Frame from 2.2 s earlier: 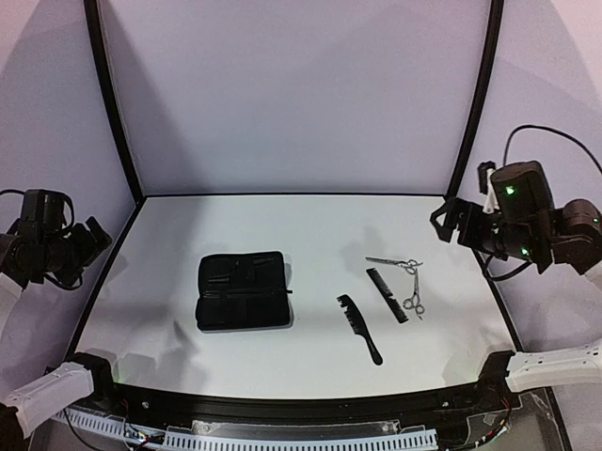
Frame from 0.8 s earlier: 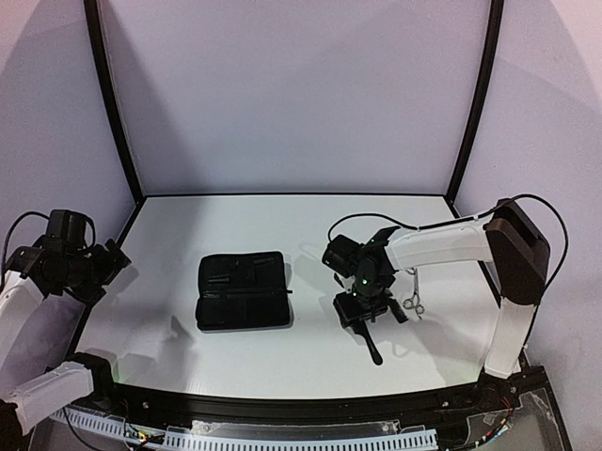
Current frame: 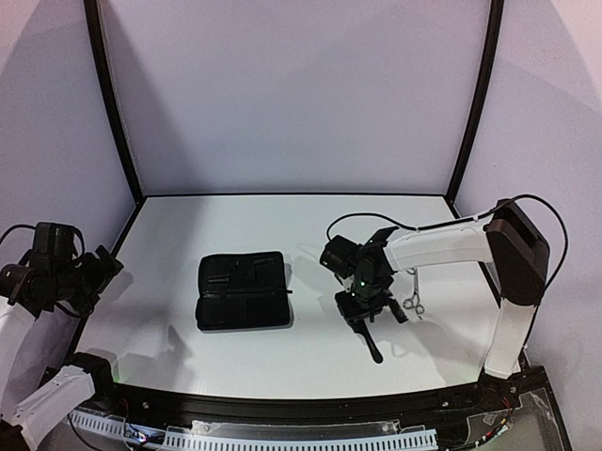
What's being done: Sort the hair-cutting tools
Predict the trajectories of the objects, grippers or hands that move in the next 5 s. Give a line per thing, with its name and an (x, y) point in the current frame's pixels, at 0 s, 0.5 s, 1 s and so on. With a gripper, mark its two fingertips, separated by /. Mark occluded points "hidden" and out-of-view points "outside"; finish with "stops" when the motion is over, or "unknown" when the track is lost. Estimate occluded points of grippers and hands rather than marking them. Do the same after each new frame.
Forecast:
black comb with handle: (358, 325) (352, 286) (318, 284) (308, 280) (306, 278) (289, 260) (278, 245) (280, 242) (290, 244) (308, 267) (313, 290)
left gripper: (123, 266)/(98, 300) (151, 257)/(133, 288) (235, 243)/(217, 270) (270, 254)/(259, 275) (267, 263)/(262, 272) (247, 256)/(245, 261) (233, 248)/(232, 253) (236, 246)/(235, 251) (238, 243)/(234, 256) (219, 264)/(204, 285) (199, 299)/(181, 314)
right gripper: (351, 324)/(358, 321) (346, 288)/(354, 286) (306, 287)/(312, 291) (298, 287)/(303, 292) (294, 287)/(298, 292) (314, 268)/(317, 274) (326, 246)/(326, 255) (319, 234)/(319, 244) (322, 238)/(323, 244) (326, 259)/(328, 264) (322, 282)/(325, 286)

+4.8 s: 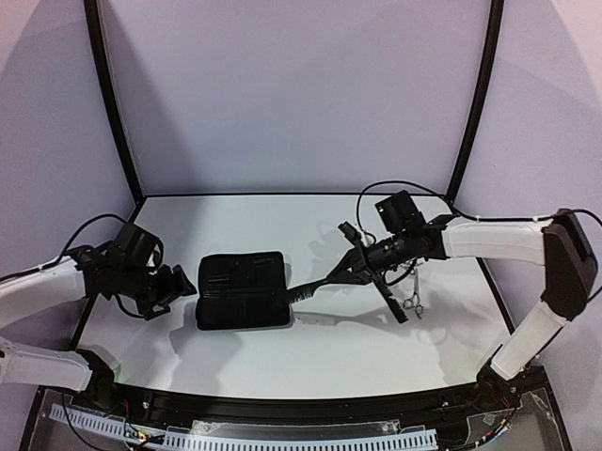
black comb with handle: (317, 287) (308, 294) (298, 300) (288, 303) (277, 305) (267, 306) (259, 308) (253, 309) (251, 309) stops
left gripper: (197, 291)/(171, 310) (203, 307)/(193, 319) (206, 314)/(201, 321) (206, 315)/(202, 321) (206, 315)/(202, 321) (206, 315)/(202, 321) (205, 315)/(202, 322) (204, 316)/(200, 323) stops
right gripper: (326, 277)/(329, 282) (317, 287)/(320, 291) (311, 294)/(314, 297) (301, 296)/(304, 300) (291, 297)/(293, 302) (280, 299)/(283, 304) (271, 301)/(274, 305) (265, 302)/(270, 307) (269, 300)/(274, 306) (280, 293)/(284, 301) (281, 289)/(286, 298)

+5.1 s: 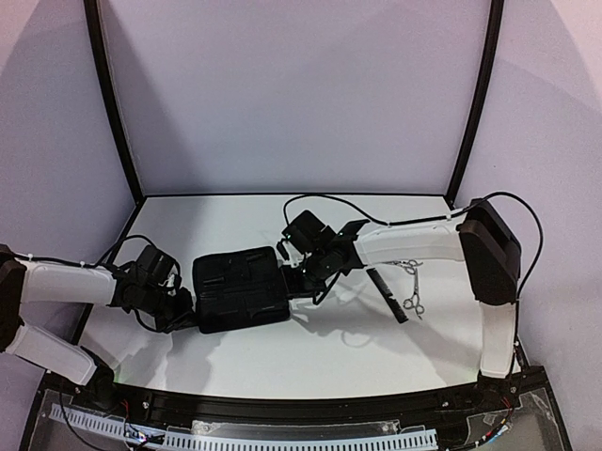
black comb with handle: (248, 310) (247, 311) (245, 312) (241, 313) (236, 312) stops
left gripper: (201, 319)/(198, 325) (201, 319)/(198, 325) (201, 319)/(198, 325) (200, 319)/(196, 325) (192, 305)/(185, 313) (171, 263)/(149, 277) (152, 277)/(128, 296) (150, 286)/(125, 306) (151, 289)/(126, 308) (151, 289)/(125, 309) (148, 289)/(123, 311)
right gripper: (280, 288)/(285, 298) (278, 302)/(282, 308) (274, 304)/(279, 310) (268, 305)/(273, 310) (273, 296)/(279, 302) (323, 252)/(335, 260) (368, 277)/(381, 277) (372, 289)/(389, 285) (374, 291)/(389, 287) stops

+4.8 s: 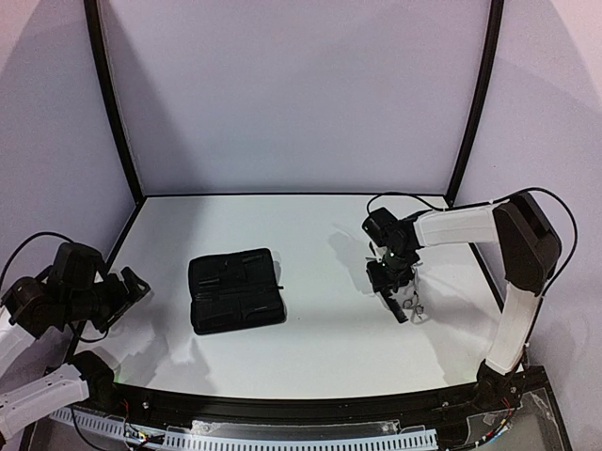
straight black comb: (387, 295) (385, 296) (383, 304) (359, 295) (315, 297) (296, 298) (287, 297) (259, 257) (244, 228) (248, 226) (268, 224)
left gripper: (150, 288)/(124, 309) (147, 290)/(121, 313) (147, 287)/(122, 314) (179, 265)/(160, 293) (246, 262)/(233, 286) (262, 266)/(254, 283) (257, 272)/(253, 280) (225, 244)/(223, 249) (206, 222)/(204, 227) (208, 220)/(206, 225) (206, 230)/(196, 245)
right gripper: (375, 291)/(388, 288) (378, 293)/(387, 291) (376, 301)/(383, 299) (348, 289)/(354, 293) (305, 292)/(310, 297) (290, 296)/(307, 306) (286, 298)/(319, 317) (295, 266)/(312, 278) (286, 231)/(287, 241) (270, 223)/(271, 232) (287, 222)/(288, 227)

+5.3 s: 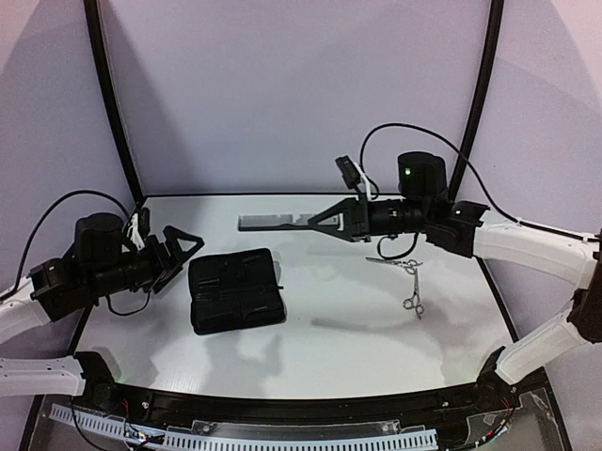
straight black comb: (289, 223) (306, 266) (299, 280) (291, 284) (285, 288) (280, 292) (275, 294) (271, 296) (267, 298) (265, 305) (260, 311)
left gripper: (203, 242)/(182, 268) (190, 296)/(168, 313) (195, 304)/(187, 312) (197, 303)/(193, 309) (197, 303)/(193, 309) (197, 303)/(193, 309) (197, 304)/(193, 310) (197, 304)/(193, 310) (196, 305)/(192, 311) stops
right gripper: (308, 221)/(309, 225) (323, 262)/(325, 267) (312, 274)/(314, 279) (303, 277)/(306, 282) (297, 281)/(299, 285) (293, 285)/(296, 289) (288, 286)/(291, 291) (283, 288)/(286, 292) (279, 291)/(282, 295) (279, 297)/(281, 301) (275, 303)/(278, 306)

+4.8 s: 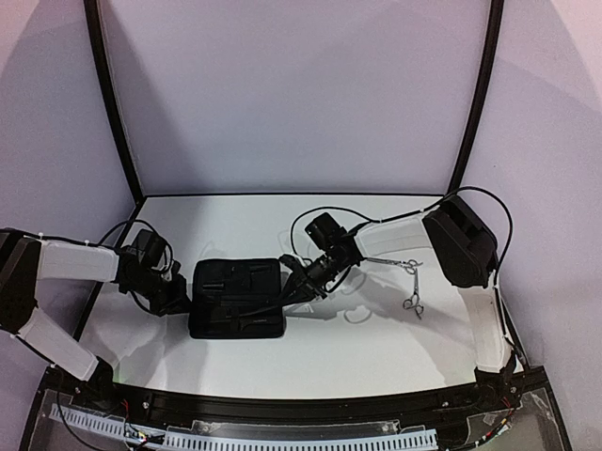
straight black comb: (262, 309) (255, 313) (246, 315) (239, 314) (235, 315) (231, 315) (229, 315) (227, 313) stops
left gripper: (197, 306)/(193, 312) (191, 312)/(188, 319) (189, 319)/(185, 325) (190, 319)/(186, 325) (190, 319)/(186, 326) (190, 320)/(186, 327) (188, 319)/(184, 326) (186, 319)/(183, 326) (184, 308)/(177, 319) (169, 269)/(162, 280) (152, 273)/(147, 283)
right gripper: (277, 302)/(280, 305) (271, 304)/(274, 308) (260, 308)/(263, 313) (250, 310)/(254, 314) (244, 312)/(248, 316) (239, 314)/(243, 318) (237, 310)/(246, 318) (251, 296)/(272, 304) (256, 256)/(281, 260) (246, 256)/(273, 258) (247, 270)/(271, 272)

